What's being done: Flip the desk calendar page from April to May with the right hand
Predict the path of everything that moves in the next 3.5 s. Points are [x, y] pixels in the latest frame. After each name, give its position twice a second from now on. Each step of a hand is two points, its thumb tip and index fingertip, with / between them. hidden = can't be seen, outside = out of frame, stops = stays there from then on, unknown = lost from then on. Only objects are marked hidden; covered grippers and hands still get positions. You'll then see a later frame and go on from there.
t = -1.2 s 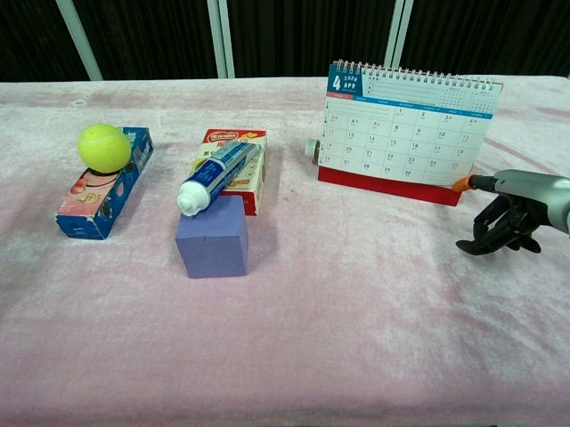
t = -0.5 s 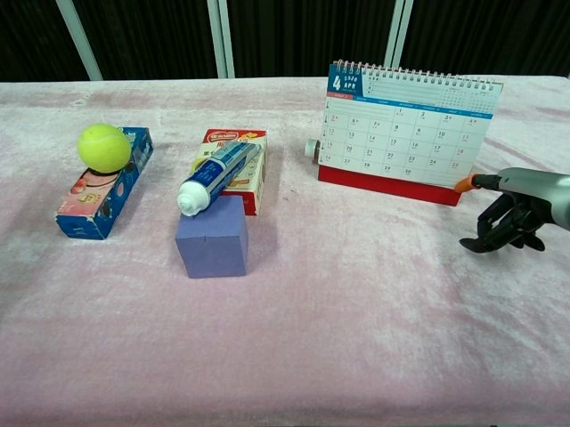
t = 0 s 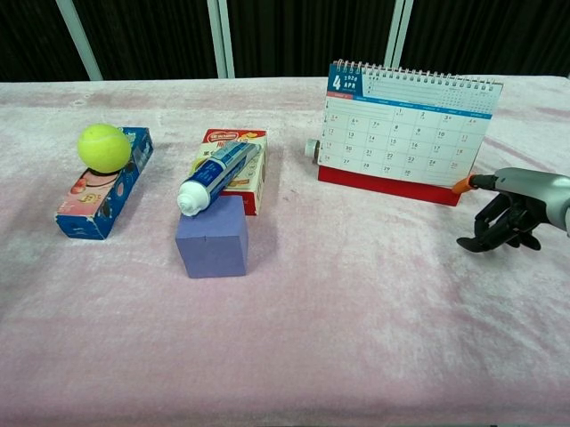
April calendar page: [406, 127] [401, 126] [403, 52] [426, 16] [426, 16] hidden hidden hidden
right robot hand: [458, 240]/[452, 190] [446, 214]/[438, 186] [430, 171]/[419, 138] [445, 80]/[438, 1] [456, 92]/[436, 0] [473, 135]/[447, 52] [474, 133]/[449, 50] outside

